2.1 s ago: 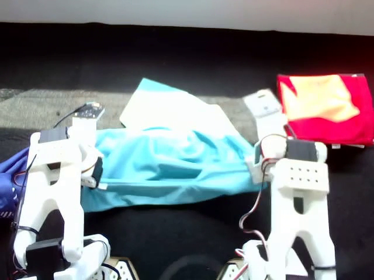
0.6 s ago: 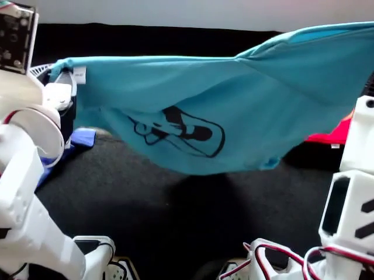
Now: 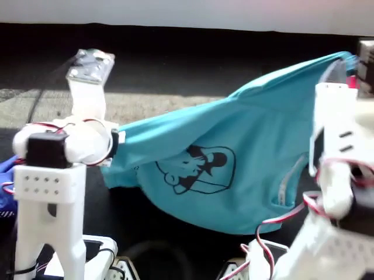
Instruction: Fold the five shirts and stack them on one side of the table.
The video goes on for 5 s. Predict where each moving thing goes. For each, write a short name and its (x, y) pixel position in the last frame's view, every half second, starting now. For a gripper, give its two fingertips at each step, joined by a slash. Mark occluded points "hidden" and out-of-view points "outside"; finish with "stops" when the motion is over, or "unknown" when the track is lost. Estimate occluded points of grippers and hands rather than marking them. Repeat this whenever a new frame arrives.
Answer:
turquoise T-shirt: (237, 153) (223, 161) (210, 170) (202, 175) (202, 175) (202, 175) (202, 172) (202, 165) (203, 169) stops
left gripper: (99, 136)/(105, 138) (108, 145)/(113, 146) (116, 153)/(121, 154) (120, 159)/(126, 160) (117, 160)/(126, 162) (114, 161)/(127, 163) (112, 145)/(129, 149) (110, 132)/(128, 136) (115, 156)/(133, 160) (121, 156)/(136, 160) (130, 154)/(136, 156)
right gripper: (342, 60)/(349, 61) (313, 83)/(320, 83) (285, 107)/(291, 106) (268, 121)/(273, 120) (268, 121)/(273, 120) (268, 121)/(273, 120) (270, 116)/(275, 115) (277, 99)/(283, 98) (275, 102)/(282, 101) stops

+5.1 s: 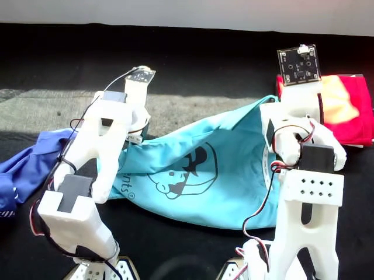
turquoise T-shirt: (202, 169) (213, 153) (224, 137) (231, 127) (220, 135) (206, 145) (201, 142) (199, 130) (197, 129) (194, 144) (193, 151)
left gripper: (131, 154)/(136, 155) (106, 130)/(111, 132) (80, 106)/(87, 109) (63, 97)/(72, 99) (41, 108)/(54, 110) (26, 112)/(41, 114) (41, 99)/(53, 101) (67, 77)/(76, 79) (88, 75)/(94, 76) (101, 101)/(106, 103) (104, 124)/(108, 126)
right gripper: (275, 103)/(282, 102) (307, 76)/(314, 76) (338, 49)/(346, 49) (366, 30)/(370, 32) (373, 36)/(373, 39) (373, 78)/(373, 81) (350, 77)/(352, 79) (309, 34)/(314, 36) (276, 30)/(283, 30) (255, 82)/(260, 82) (246, 112)/(251, 112)

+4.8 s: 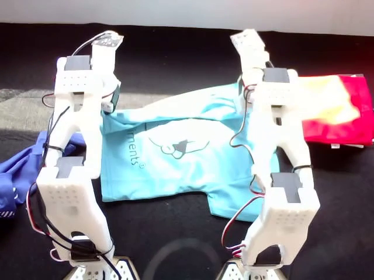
turquoise T-shirt: (193, 150) (194, 153) (194, 160) (194, 162) (194, 163) (194, 165) (194, 165) (194, 165) (194, 164) (193, 157) (192, 151)
left gripper: (105, 116)/(109, 117) (103, 137)/(107, 138) (102, 156)/(106, 157) (104, 169)/(108, 170) (104, 178)/(109, 179) (104, 184)/(108, 185) (101, 182)/(109, 184) (97, 165)/(112, 169) (102, 146)/(113, 150) (102, 137)/(110, 140) (102, 128)/(107, 130)
right gripper: (246, 106)/(251, 106) (247, 121)/(251, 121) (257, 152)/(262, 151) (262, 168)/(267, 168) (265, 182)/(270, 182) (267, 193)/(272, 193) (264, 200)/(273, 201) (253, 198)/(267, 197) (255, 166)/(271, 163) (252, 151)/(266, 148) (248, 136)/(261, 134)

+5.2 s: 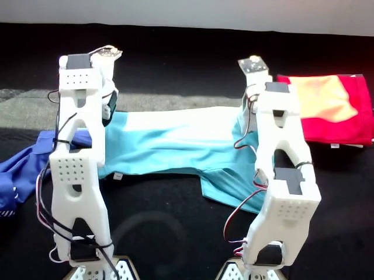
turquoise T-shirt: (192, 148) (192, 148) (191, 145) (191, 146) (191, 145) (190, 145) (190, 145) (189, 144) (188, 141) (187, 137) (186, 134)
left gripper: (102, 125)/(106, 126) (104, 128)/(112, 131) (105, 120)/(110, 121) (97, 119)/(104, 121) (100, 122)/(106, 123) stops
right gripper: (247, 129)/(259, 128) (238, 134)/(252, 131) (227, 178)/(241, 174) (225, 180)/(241, 175) (222, 197)/(238, 191) (225, 199)/(238, 194) (230, 196)/(239, 192) (235, 193)/(240, 191) (237, 168)/(241, 166) (238, 137)/(243, 135) (238, 117)/(243, 115)

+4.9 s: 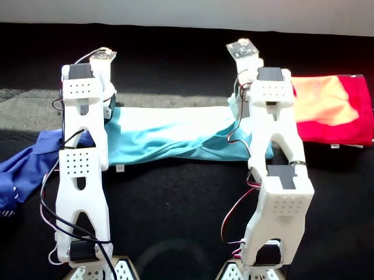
left gripper: (101, 123)/(107, 124) (101, 123)/(107, 124) (101, 123)/(107, 124) (100, 123)/(105, 125) (55, 134)/(61, 134) (33, 141)/(39, 140) (16, 128)/(23, 127) (46, 132)/(57, 132) (76, 137)/(92, 138) (94, 141)/(113, 143) (95, 145)/(113, 147)
right gripper: (239, 112)/(244, 111) (233, 135)/(238, 134) (216, 125)/(231, 122) (204, 124)/(218, 120) (172, 142)/(182, 138) (168, 165)/(176, 160) (165, 134)/(175, 129) (202, 132)/(212, 128) (239, 130)/(248, 127) (266, 130)/(276, 129) (279, 134)/(288, 135)

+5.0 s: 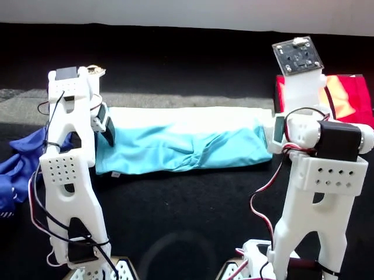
turquoise T-shirt: (183, 139) (181, 139) (162, 138) (170, 138) (181, 136) (171, 136) (171, 136) (181, 134) (199, 135) (210, 136) (212, 139)
left gripper: (95, 145)/(113, 147) (102, 145)/(106, 146) (82, 143)/(86, 143) (106, 124)/(111, 125) (137, 120)/(142, 122) (114, 117)/(119, 119) (113, 117)/(118, 119) (136, 120)/(141, 122) (192, 132)/(196, 135) (230, 139)/(234, 142) (233, 136)/(239, 140)
right gripper: (279, 134)/(288, 135) (280, 156)/(289, 158) (268, 197)/(276, 199) (270, 198)/(278, 200) (243, 178)/(251, 177) (200, 154)/(208, 151) (184, 145)/(192, 141) (226, 121)/(234, 119) (286, 130)/(294, 131) (308, 168)/(316, 172) (290, 198)/(298, 202)

